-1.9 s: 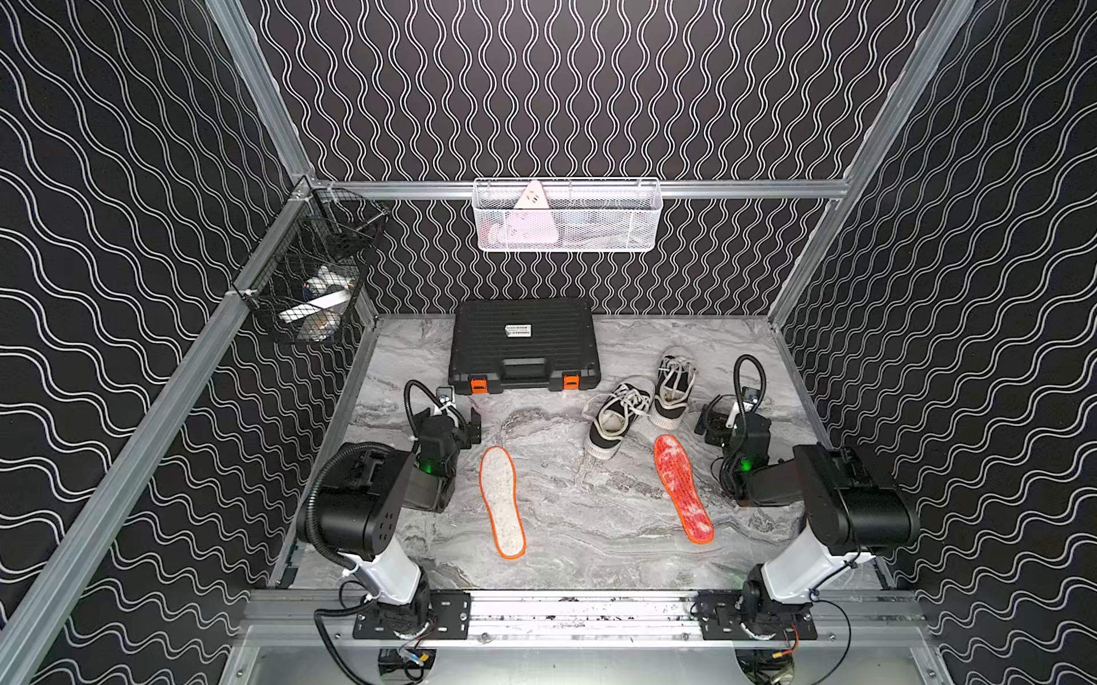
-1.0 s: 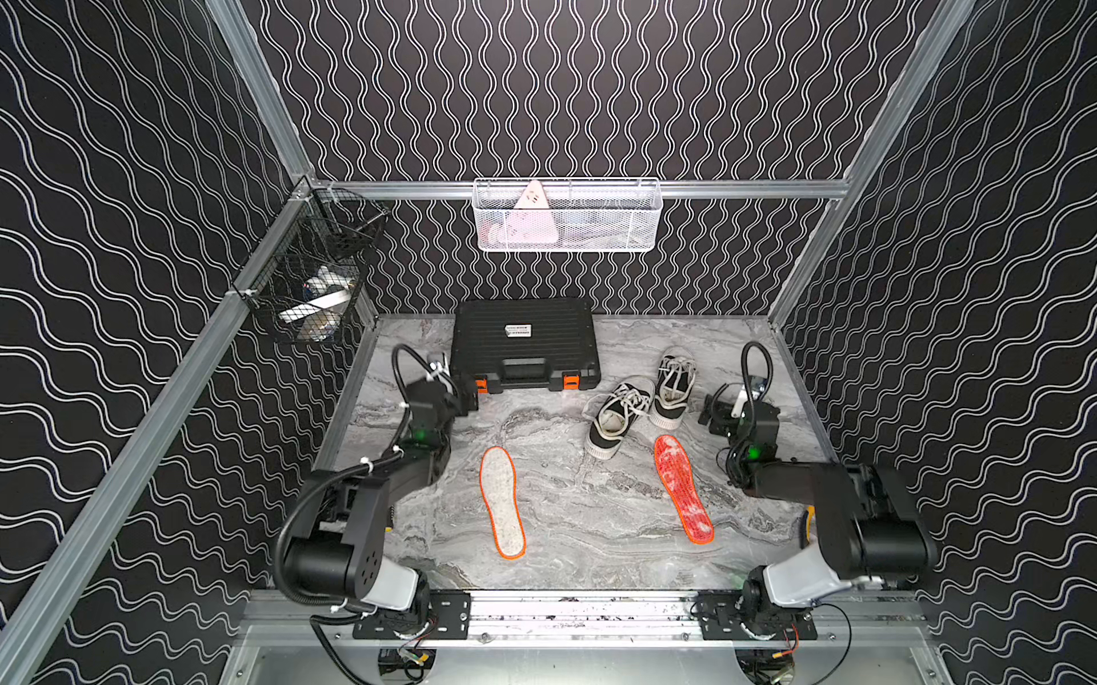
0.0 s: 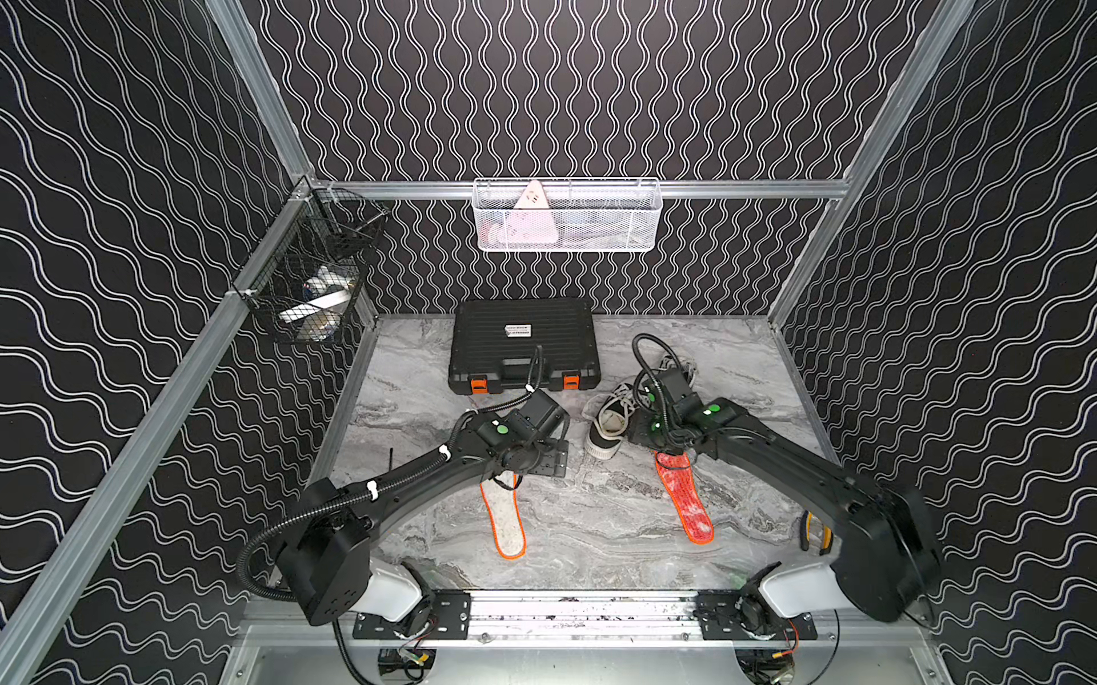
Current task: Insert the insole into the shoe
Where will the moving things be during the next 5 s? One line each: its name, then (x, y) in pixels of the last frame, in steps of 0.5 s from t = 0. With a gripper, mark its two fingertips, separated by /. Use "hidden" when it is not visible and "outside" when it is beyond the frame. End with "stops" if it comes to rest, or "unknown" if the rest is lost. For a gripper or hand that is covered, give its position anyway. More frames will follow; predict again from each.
black sneaker with white laces: (617, 420) (617, 420) (617, 424) (613, 460) (612, 467) (606, 472) (598, 474) (593, 476) stops
robot's left gripper: (520, 455)/(560, 460) (518, 448)/(560, 453) (520, 442)/(561, 447) (546, 460)/(588, 466) (571, 467)/(604, 472) (573, 478)/(575, 478) (576, 468)/(586, 471) (587, 463)/(600, 476) (591, 463)/(593, 466) (589, 463)/(589, 464) (578, 455)/(579, 455)
robot's right gripper: (629, 431)/(650, 437) (615, 419)/(636, 426) (627, 428)/(630, 429) (622, 471)/(624, 472) (621, 457)/(627, 459) (612, 459)/(614, 459) (605, 443)/(619, 446) (648, 448)/(661, 454) (647, 449)/(663, 457) (610, 467)/(635, 475) (624, 479)/(642, 486)

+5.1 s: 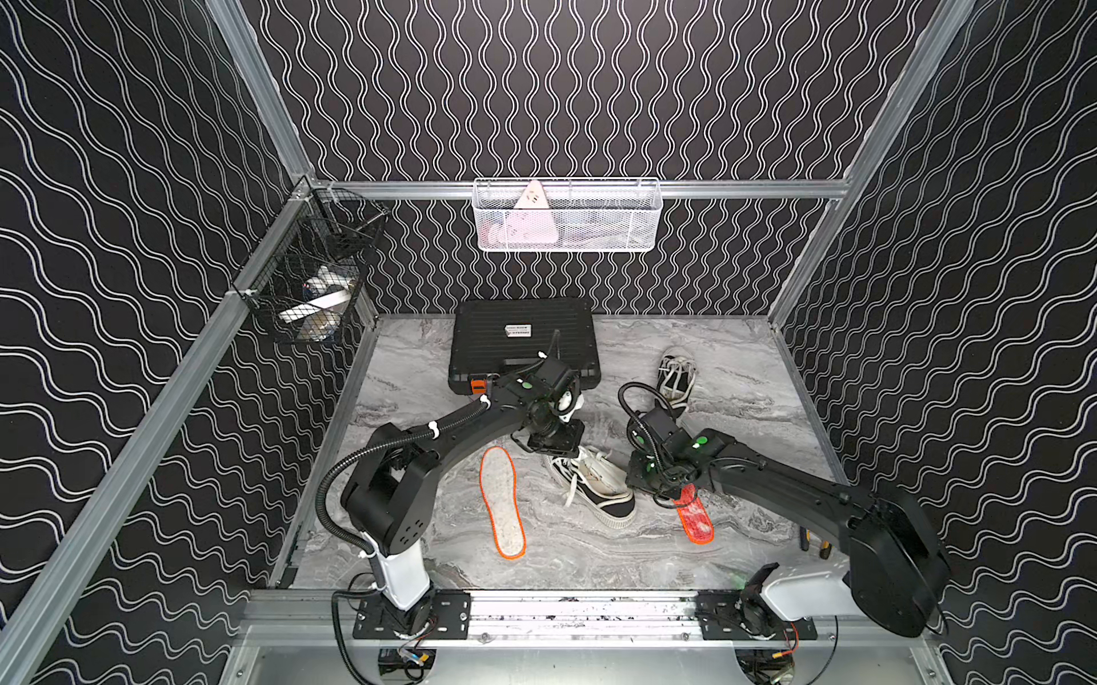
white insole with orange rim: (502, 502) (502, 502) (502, 502) (502, 502) (502, 502) (502, 502) (502, 502) (501, 494) (505, 459) (530, 456) (552, 454)
robot's left gripper: (576, 454)/(577, 454) (572, 455)/(573, 455) (563, 436)/(564, 436) (557, 433)/(558, 433) (551, 428)/(563, 428) (504, 435)/(530, 431) (474, 494)/(498, 487) (487, 493)/(493, 490) (497, 447)/(499, 447) (520, 441)/(523, 440) (530, 441)/(546, 434)
robot's right gripper: (628, 481)/(642, 486) (629, 481)/(634, 483) (612, 461)/(630, 466) (614, 473)/(621, 475) (610, 458)/(624, 461) (614, 430)/(634, 435) (611, 448)/(629, 452) (608, 446)/(626, 450) (572, 444)/(588, 448) (539, 435)/(554, 442) (553, 431)/(554, 431)

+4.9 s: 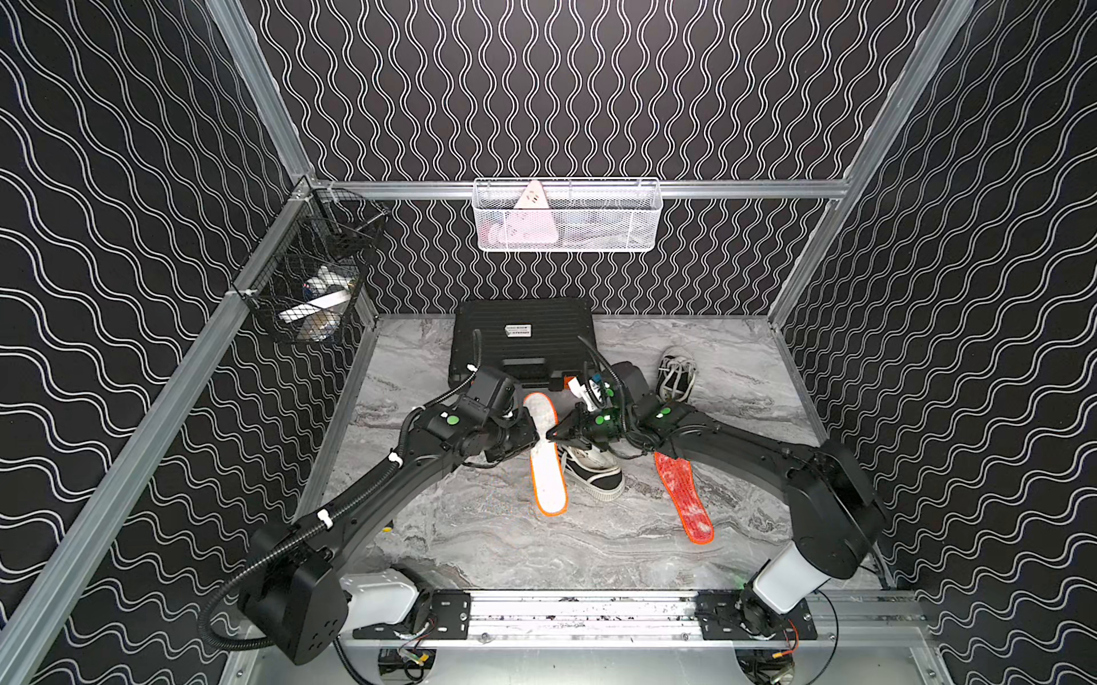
white insole with orange rim: (545, 452) (595, 469) (603, 488) (595, 473) (595, 475) (600, 474) (600, 464) (599, 464) (610, 470) (623, 468) (633, 461)
robot's left gripper: (533, 440)/(539, 437) (550, 425)/(574, 432) (575, 445)/(580, 449) (582, 455)/(582, 455) (586, 463)/(587, 463) (589, 458)/(589, 459) (581, 448)/(582, 448) (579, 446)/(580, 446) (595, 455)/(596, 455) (573, 434)/(593, 440) (554, 422)/(578, 419)
robot's right gripper: (548, 435)/(548, 436) (590, 455)/(591, 455) (601, 476)/(602, 475) (598, 462)/(601, 461) (599, 442)/(604, 437) (593, 457)/(595, 452) (586, 465)/(602, 451) (591, 457)/(610, 442) (593, 474)/(599, 464) (612, 458)/(614, 457) (618, 449)/(621, 447)

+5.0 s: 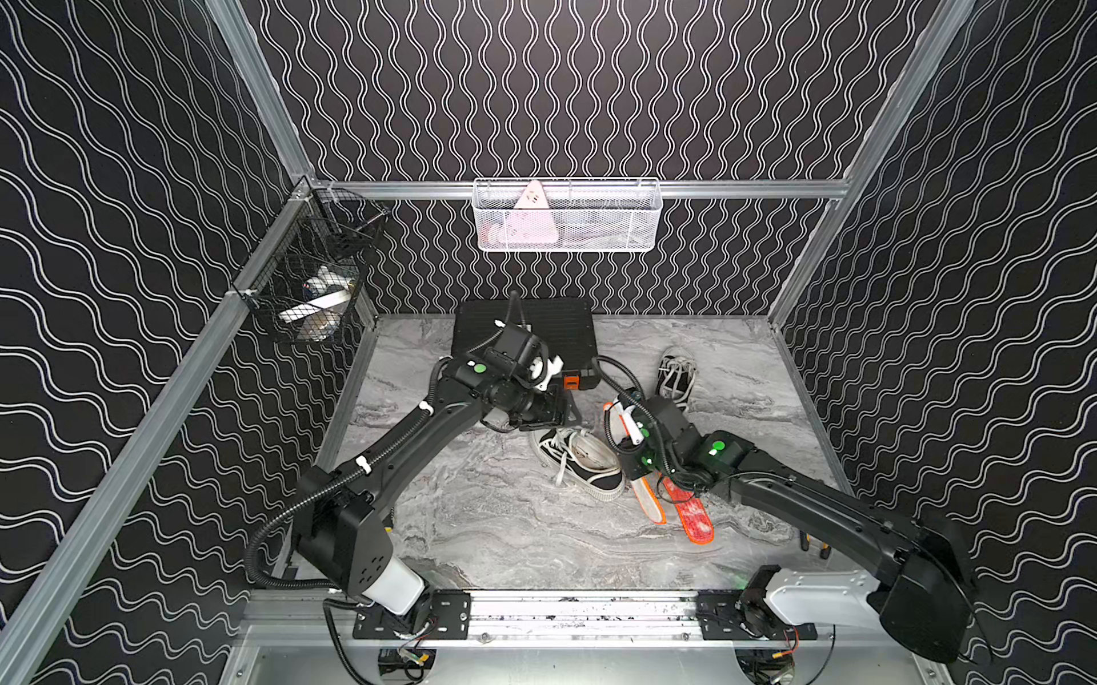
white insole with orange rim: (633, 461) (573, 495) (536, 520) (533, 491) (521, 509) stops
red patterned insole: (682, 488) (682, 488) (682, 488) (682, 488) (682, 488) (682, 488) (682, 488) (682, 488) (664, 467) (629, 461) (601, 462)
robot's left gripper: (554, 422)/(578, 419) (429, 431)/(452, 414) (413, 439)/(436, 421) (409, 429)/(431, 411) (402, 430)/(425, 412) (420, 438)/(443, 423) (456, 415)/(482, 406) (470, 412)/(497, 406) (475, 408)/(502, 402) (536, 403)/(556, 407) (556, 424)/(568, 427)
robot's right gripper: (618, 449)/(621, 447) (536, 489)/(542, 485) (513, 504)/(517, 500) (515, 464)/(516, 463) (507, 489)/(510, 485) (527, 475)/(550, 460) (690, 450)/(717, 460) (676, 460)/(696, 470) (673, 459)/(674, 459) (627, 429)/(627, 429) (603, 443)/(603, 443)

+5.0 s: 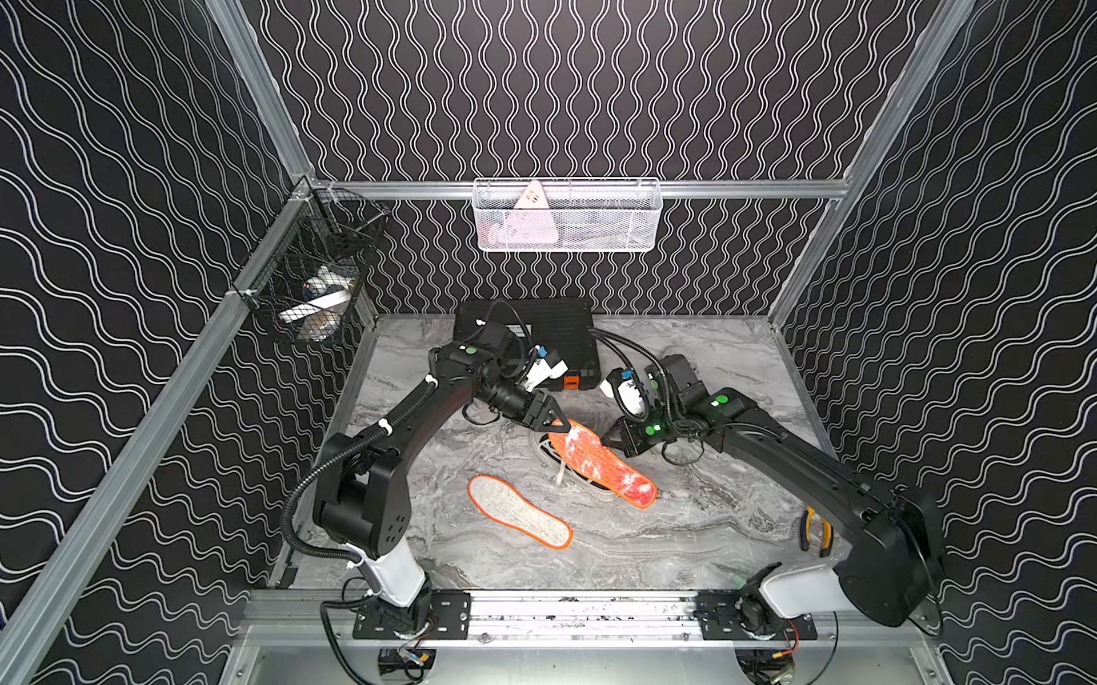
red patterned insole: (600, 462) (594, 454) (596, 458) (605, 468) (608, 471) (603, 467) (598, 464) (596, 458) (602, 460) (620, 459) (645, 467)
robot's left gripper: (557, 425)/(569, 429) (571, 445)/(571, 445) (584, 449)/(584, 450) (587, 446)/(588, 446) (580, 448)/(581, 448) (578, 444)/(579, 444) (577, 447)/(578, 447) (572, 443)/(573, 443) (561, 443)/(571, 442) (539, 423)/(557, 425) (561, 438)/(580, 446)
robot's right gripper: (601, 442)/(601, 442) (594, 434)/(594, 434) (604, 429)/(612, 422) (593, 449)/(594, 447) (583, 471)/(594, 457) (579, 476)/(597, 451) (575, 474)/(592, 448) (583, 459)/(593, 445) (585, 463)/(595, 451) (607, 459)/(619, 452) (636, 468)/(650, 466)

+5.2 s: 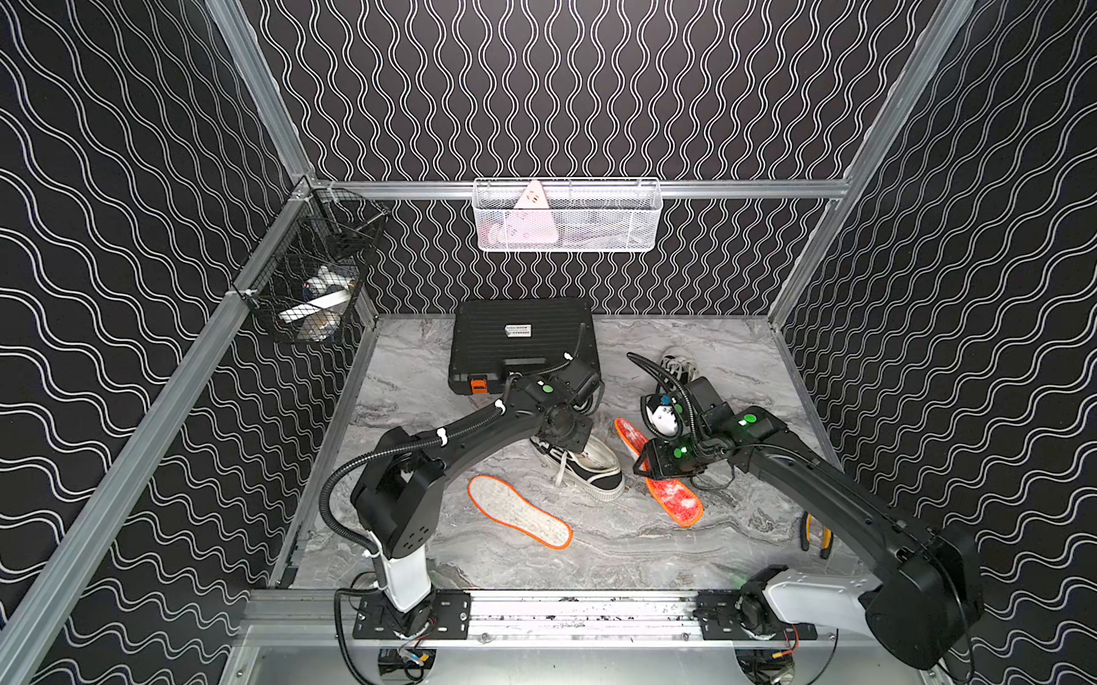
red patterned insole: (656, 471) (650, 481) (637, 483) (641, 488) (631, 477) (622, 470) (619, 478) (619, 479) (617, 479) (617, 474) (617, 469)
robot's left gripper: (563, 437)/(581, 443) (573, 437)/(574, 437) (577, 435)/(578, 435) (585, 436)/(586, 437) (591, 438)/(591, 439) (589, 447)/(589, 447) (577, 447)/(578, 447) (579, 443)/(579, 444) stops
robot's right gripper: (635, 470)/(648, 470) (626, 480)/(637, 480) (611, 484)/(620, 486) (620, 492)/(630, 493) (611, 481)/(622, 480) (591, 472)/(608, 466) (598, 458)/(623, 453) (627, 472)/(654, 481) (613, 483)/(635, 498) (615, 477)/(618, 479) (625, 464)/(627, 464)

